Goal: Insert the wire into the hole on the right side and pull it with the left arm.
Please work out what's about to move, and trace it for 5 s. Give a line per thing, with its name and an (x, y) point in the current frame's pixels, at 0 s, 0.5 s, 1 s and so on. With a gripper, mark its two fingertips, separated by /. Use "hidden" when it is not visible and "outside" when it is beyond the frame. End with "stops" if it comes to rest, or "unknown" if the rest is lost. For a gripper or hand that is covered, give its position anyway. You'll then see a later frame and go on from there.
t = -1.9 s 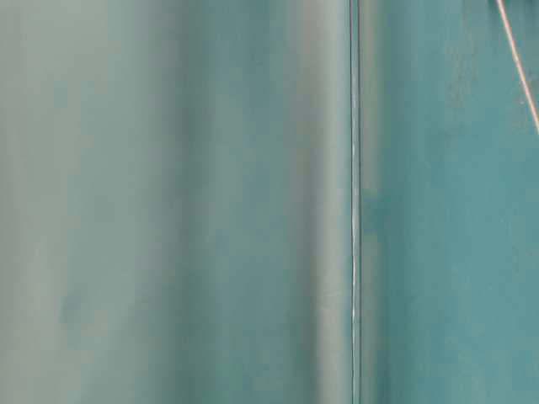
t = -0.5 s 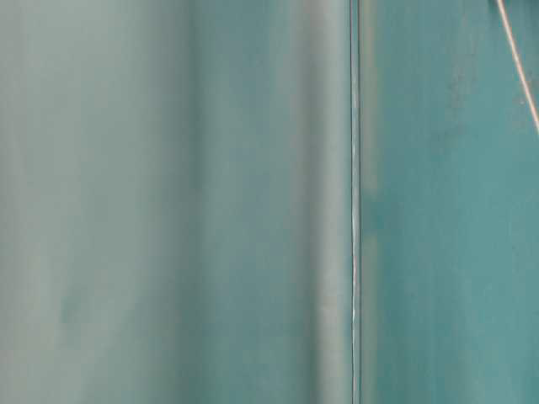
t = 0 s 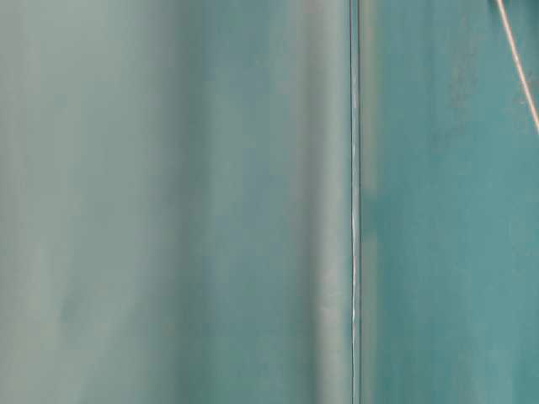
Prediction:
thin white wire: (517, 66) (517, 66) (517, 66) (517, 66) (518, 71) (520, 77) (521, 86) (500, 114) (480, 113) (451, 109) (432, 85)
right gripper: outside (330, 6)/(366, 0) (389, 46)/(427, 22) (447, 73)/(494, 49) (469, 90)/(518, 71) (483, 110)/(534, 93) (494, 125)/(536, 114) (504, 124)/(512, 120) (481, 117)/(489, 112) (449, 102)/(457, 96) (427, 61)/(437, 55)
left gripper: outside (302, 400)/(333, 402) (312, 401)/(343, 402) outside outside outside outside outside outside outside (413, 360)/(444, 381)

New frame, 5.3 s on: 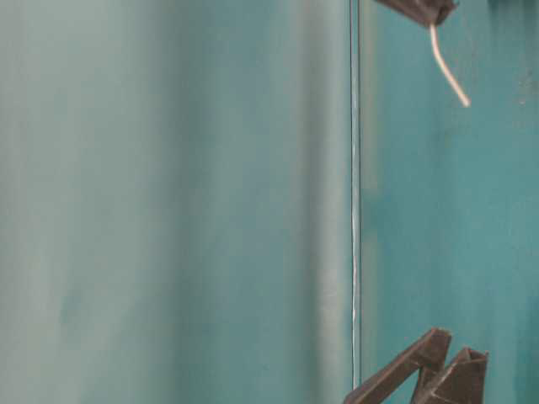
thin white wire: (440, 61) (463, 30) hidden hidden hidden hidden hidden hidden hidden hidden hidden
left gripper: (441, 332)/(478, 353) (479, 311)/(521, 338) (512, 288)/(534, 317) (537, 269)/(537, 297) (537, 260)/(537, 288) (537, 261)/(537, 290) (537, 258)/(537, 287) stops

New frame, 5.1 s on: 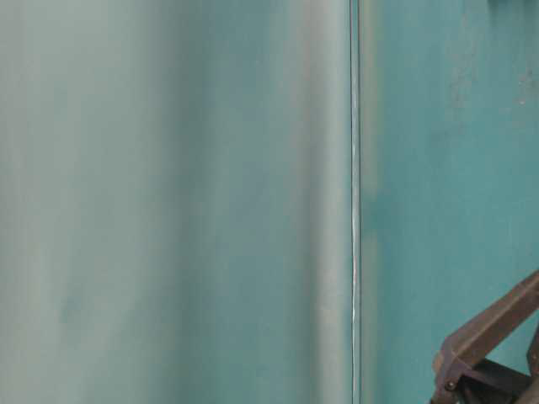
right gripper: outside outside outside (537, 100)/(537, 97) (537, 130)/(537, 127) (537, 136)/(537, 133) (537, 136)/(537, 132) (537, 135)/(537, 132) (537, 140)/(537, 128) (537, 138)/(537, 120) (537, 133)/(537, 115)
left gripper: (537, 257)/(537, 286) (537, 256)/(537, 286) (537, 256)/(537, 286) (537, 254)/(537, 284) (537, 249)/(537, 278) (537, 228)/(537, 254) (537, 216)/(537, 229) (537, 218)/(537, 223) (537, 223)/(537, 228) (537, 259)/(537, 264) outside

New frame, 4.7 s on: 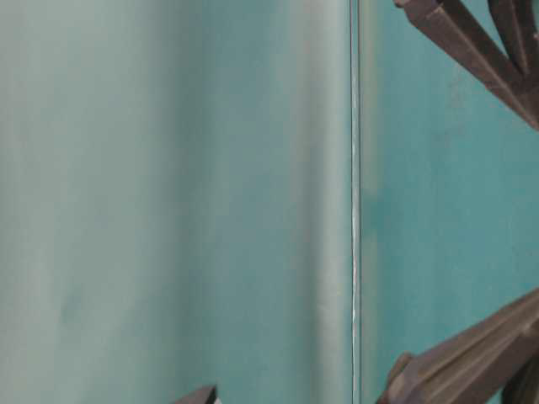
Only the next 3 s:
right gripper: (537, 135)/(537, 116) (537, 132)/(537, 114) (537, 131)/(537, 114) (537, 131)/(537, 114) (528, 127)/(537, 108) (501, 117)/(537, 96) (486, 111)/(537, 88)

